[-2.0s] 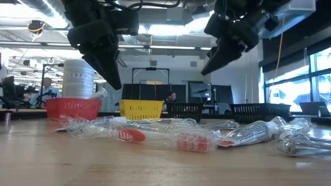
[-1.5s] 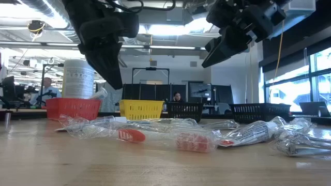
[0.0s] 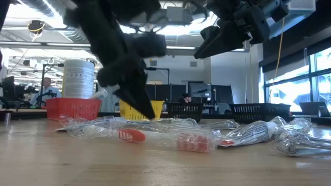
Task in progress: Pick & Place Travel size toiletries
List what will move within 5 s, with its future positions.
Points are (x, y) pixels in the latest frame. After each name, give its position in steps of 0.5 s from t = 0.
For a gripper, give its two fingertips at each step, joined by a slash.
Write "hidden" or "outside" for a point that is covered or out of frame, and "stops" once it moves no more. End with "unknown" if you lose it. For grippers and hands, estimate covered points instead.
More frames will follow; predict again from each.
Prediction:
wrapped blue toothbrush: (153, 125) (153, 125) (142, 101) (88, 69) (84, 66) (84, 64) (86, 83) (82, 93) (76, 99) (73, 100) (71, 99)
red plastic basket: (73, 109) (73, 109) (73, 109) (73, 109) (73, 109) (73, 109) (73, 109) (63, 108) (51, 107) (48, 108) (49, 109)
robot's left gripper: (153, 116)/(153, 118) (153, 131)/(153, 132) (144, 100)/(144, 101) (94, 72)/(94, 72) (90, 76)/(89, 76) (81, 67)/(81, 68) (92, 86)/(92, 86) (85, 101)/(85, 101) (87, 100)/(87, 100) (88, 90)/(88, 90) (84, 90)/(85, 91)

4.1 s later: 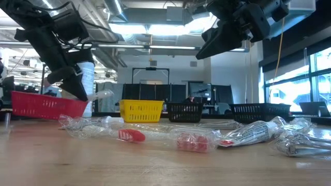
wrapped blue toothbrush: (75, 100) (73, 100) (70, 99) (70, 99) (70, 99) (62, 102) stops
robot's left gripper: (87, 99)/(87, 100) (85, 91)/(85, 91) (85, 90)/(85, 90) (102, 70)/(103, 70) (109, 84)/(110, 85) (96, 90)/(97, 91) (115, 52)/(115, 50) (119, 64)/(119, 63) (141, 60)/(141, 59) (141, 65)/(142, 63) (142, 65)/(142, 63)
robot's right gripper: (200, 57)/(197, 58) (201, 58)/(198, 59) (201, 58)/(198, 59) (201, 58)/(197, 59) (199, 55)/(195, 56) (198, 55)/(195, 56) (198, 55)/(195, 56) (198, 54)/(195, 56) (202, 84)/(198, 85) (213, 122)/(207, 119) (216, 130)/(210, 128)

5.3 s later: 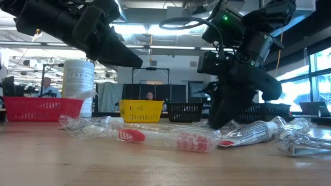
wrapped nail clipper: (216, 125) (206, 120) (186, 107) (186, 108) (184, 106) (181, 102) (180, 101) (180, 102) (171, 96) (150, 90) (138, 104)
robot's left gripper: (142, 65)/(142, 63) (147, 66)/(148, 65) (154, 83)/(155, 82) (168, 88)/(169, 87) (169, 90)/(169, 90) (168, 98)/(168, 97) (170, 102)/(171, 102) (171, 102)/(171, 102) (169, 100)/(169, 100) (140, 85)/(141, 85) (138, 105)/(140, 105)
robot's right gripper: (214, 130)/(209, 128) (203, 122)/(200, 122) (182, 108)/(181, 108) (182, 108)/(181, 108) (180, 107)/(180, 107) (175, 101)/(174, 101) (174, 101)/(174, 101) (174, 101)/(174, 101) (178, 99)/(177, 98) (194, 88)/(192, 88) (194, 88)/(192, 88)

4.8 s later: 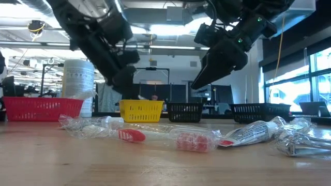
wrapped nail clipper: (137, 98) (139, 112) (140, 115) stops
small white tube: (272, 127) (272, 127) (272, 127) (272, 127) (272, 127) (273, 126) (251, 114) (224, 100) (196, 85) (194, 96) (192, 107)
red and white toothpaste tube: (248, 134) (248, 134) (248, 134) (248, 134) (248, 134) (248, 134) (244, 134) (240, 134) (235, 133) stops
robot's left gripper: (137, 101)/(138, 101) (138, 104)/(140, 105) (147, 98)/(149, 98) (164, 81)/(165, 79) (164, 80)/(165, 79) (164, 80)/(165, 79) (164, 81)/(165, 79) (164, 81)/(165, 79) (160, 82)/(162, 82) (153, 87)/(155, 88) (155, 89)/(157, 88)
robot's right gripper: (194, 88)/(192, 88) (193, 88)/(192, 88) (198, 87)/(194, 89) (212, 82)/(205, 85) (284, 98)/(257, 103) (281, 116)/(258, 117) (273, 135)/(258, 134) (228, 107)/(223, 106) (187, 89)/(187, 88) (184, 107)/(184, 104) (198, 97)/(194, 97)

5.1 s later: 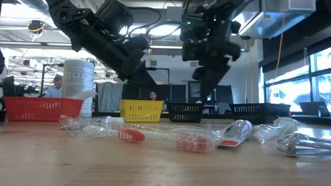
robot's left gripper: (155, 89)/(157, 88) (155, 89)/(157, 88) (157, 85)/(158, 84) (155, 41)/(158, 37) (95, 46)/(99, 41) outside outside outside outside (27, 113)/(28, 112) (132, 50)/(132, 49)
robot's right gripper: (207, 95)/(203, 99) (265, 114)/(258, 116) (275, 94)/(266, 97) (249, 90)/(242, 91) (214, 68)/(211, 69) (214, 68)/(211, 69) (212, 67)/(210, 67) (211, 66)/(208, 66) (206, 60)/(203, 61) (205, 58)/(200, 59) (200, 55)/(197, 56)

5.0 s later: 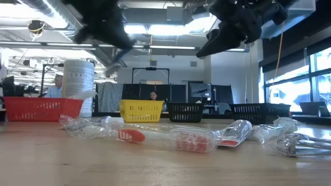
blue disposable razor: (119, 57) (143, 62) (166, 66) (185, 71) (183, 72) (184, 72) (183, 73) (183, 77) (198, 76) (232, 71) (253, 73)
robot's left gripper: (132, 50)/(132, 49) (181, 44)/(182, 44) (196, 59)/(196, 58) (195, 60)/(195, 60) (193, 64)/(194, 64) (194, 63)/(194, 62) (193, 64)/(193, 64) (192, 66)/(193, 66) stops
robot's right gripper: (200, 55)/(197, 56) (196, 56)/(194, 58) (183, 76)/(182, 77) (187, 71)/(186, 72) (198, 61)/(195, 63) (197, 58)/(195, 60) (194, 61)/(194, 62) (194, 63)/(193, 63) (202, 72)/(201, 73) (233, 58)/(232, 58) (257, 66)/(256, 66)

